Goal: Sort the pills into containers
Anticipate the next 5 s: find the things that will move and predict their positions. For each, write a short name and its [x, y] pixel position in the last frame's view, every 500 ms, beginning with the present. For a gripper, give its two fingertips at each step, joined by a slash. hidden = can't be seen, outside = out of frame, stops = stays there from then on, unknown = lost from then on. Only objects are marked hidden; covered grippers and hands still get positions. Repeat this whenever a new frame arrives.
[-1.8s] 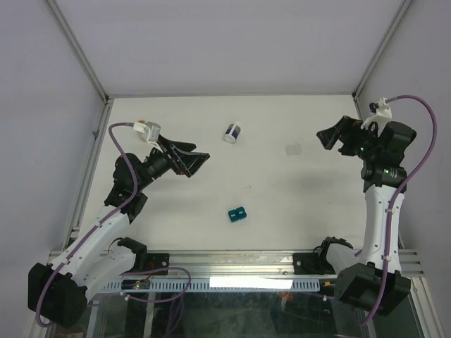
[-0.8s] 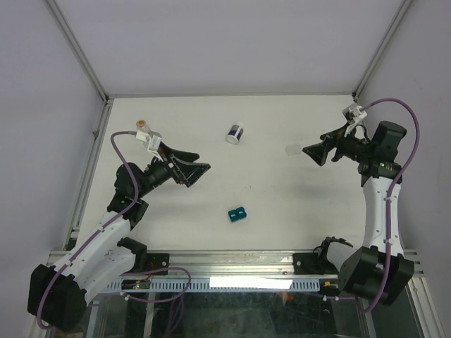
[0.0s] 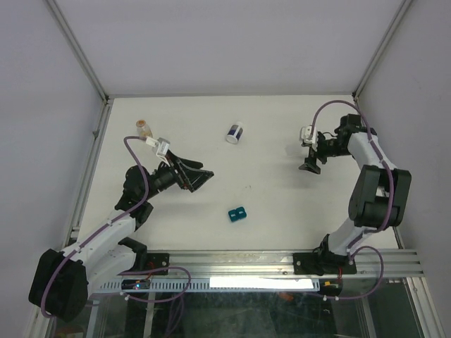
clear plastic pill box: [294, 149] [294, 149] [294, 149] [286, 157] [269, 175] [256, 191] [251, 199] [250, 201] [250, 203] [249, 203] [249, 190]
robot's left gripper: [202, 164]/[213, 172] [201, 165]/[213, 174] [202, 166]/[213, 174] [208, 171]/[217, 182] [227, 189]/[232, 217] [237, 187]/[241, 213] [246, 185]/[248, 204] [248, 194]/[249, 204] [249, 198]/[249, 206] [246, 205]/[247, 211] [245, 192]/[246, 194]
robot's right gripper: [299, 167]/[302, 146] [297, 155]/[296, 138] [296, 156]/[295, 145] [294, 160]/[294, 153] [263, 194]/[263, 189] [255, 200]/[255, 197] [254, 204]/[252, 201] [254, 205]/[253, 202] [255, 209]/[252, 202] [260, 200]/[258, 188] [260, 192]/[254, 163]

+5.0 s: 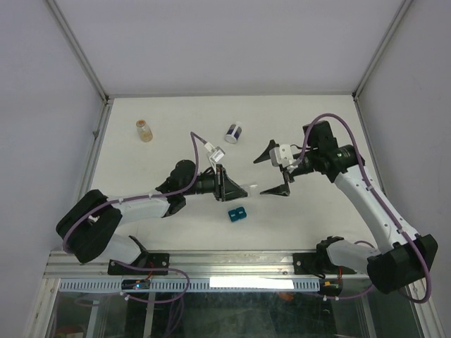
clear plastic pill box: [250, 189] [257, 191] [260, 192] [258, 192] [257, 193] [259, 194] [264, 191] [266, 187] [261, 185] stops
robot's left gripper: [245, 192]/[247, 194] [252, 197]/[254, 196] [253, 196]/[255, 195] [253, 197]/[254, 196] [253, 199]/[254, 199] [254, 199]/[256, 199] [260, 194]/[262, 194] [259, 194]/[262, 194] [246, 185]/[253, 185] [196, 153]/[218, 155] [142, 138]/[161, 124]
robot's right gripper: [260, 192]/[254, 164] [262, 203]/[255, 176] [261, 202]/[257, 176] [261, 193]/[261, 173] [261, 180]/[263, 165] [261, 181]/[264, 167] [273, 170]/[279, 153] [273, 173]/[279, 157] [271, 174]/[277, 159] [269, 179]/[273, 164] [268, 180]/[273, 164]

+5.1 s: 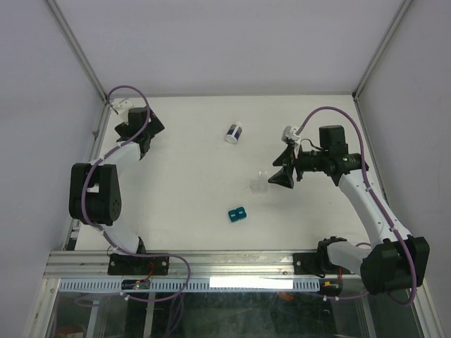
clear bottle of tan pills: hidden [144, 130] [156, 132] [225, 166] [252, 175] [257, 172] [259, 173] [259, 175] stops
robot's left gripper: [136, 137]/[155, 124] [137, 134]/[151, 126] [153, 135]/[162, 130] [228, 159]/[234, 162] [250, 172]/[257, 176] [257, 170]/[264, 173] [256, 170]/[266, 174] [237, 164]/[251, 179] [248, 172]/[258, 183] [256, 177]/[261, 182] [256, 177]/[262, 180]
robot's right gripper: [268, 180]/[272, 165] [267, 181]/[270, 165] [266, 182]/[269, 166] [263, 187]/[262, 165] [260, 192]/[259, 169] [257, 186]/[258, 169] [257, 184]/[258, 171] [257, 190]/[257, 177] [258, 191]/[257, 178] [259, 194]/[258, 177] [257, 190]/[257, 174]

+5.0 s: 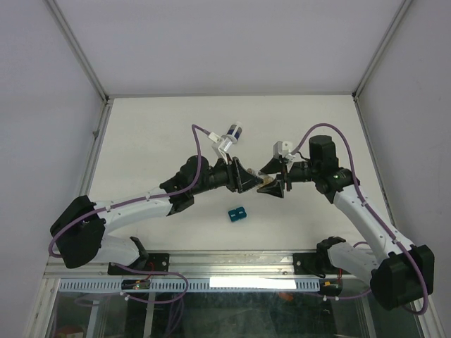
robot's left gripper: [256, 177]/[262, 180] [257, 175]/[263, 178] [256, 174]/[262, 177] [234, 165]/[246, 183] [247, 173]/[251, 194] [254, 172]/[257, 190] [256, 171]/[258, 188] [257, 177]/[258, 187] [256, 177]/[260, 181] [246, 167]/[260, 176] [242, 175]/[247, 205]
robot's right gripper: [257, 190]/[257, 174] [254, 188]/[255, 173] [254, 189]/[255, 175] [259, 191]/[259, 177] [261, 196]/[259, 182] stops

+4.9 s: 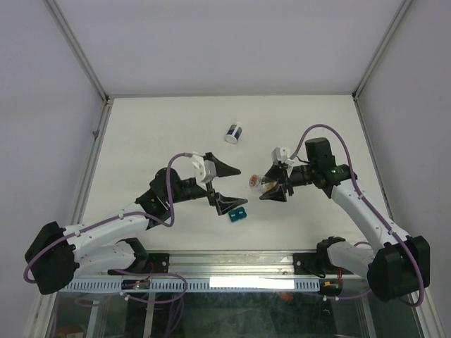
clear bottle of tan pills: [264, 184] [264, 184] [264, 185] [264, 186] [265, 185] [264, 185] [265, 190] stops
robot's left gripper: [241, 172]/[248, 200] [252, 172]/[255, 199] [256, 174]/[258, 192] [257, 180]/[259, 190] [254, 182]/[259, 184] [245, 175]/[257, 182] [244, 179]/[248, 208] [252, 183]/[255, 211] [259, 186]/[262, 204] [259, 188]/[262, 197] [253, 183]/[266, 194]
robot's right gripper: [259, 196]/[258, 183] [259, 198]/[258, 185] [260, 198]/[258, 185] [260, 200]/[259, 188] [260, 199]/[259, 187] [260, 198]/[258, 185] [262, 204]/[259, 191] stops

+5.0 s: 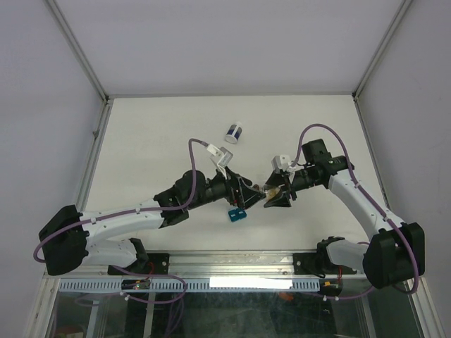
robot's left gripper: [252, 182]/[266, 194] [241, 182]/[250, 207] [242, 184]/[249, 214] [241, 184]/[247, 216] [250, 181]/[253, 210] [257, 179]/[261, 204] [261, 183]/[263, 194] [260, 185]/[265, 192] [246, 174]/[263, 190] [231, 165]/[243, 187] [235, 165]/[240, 191]

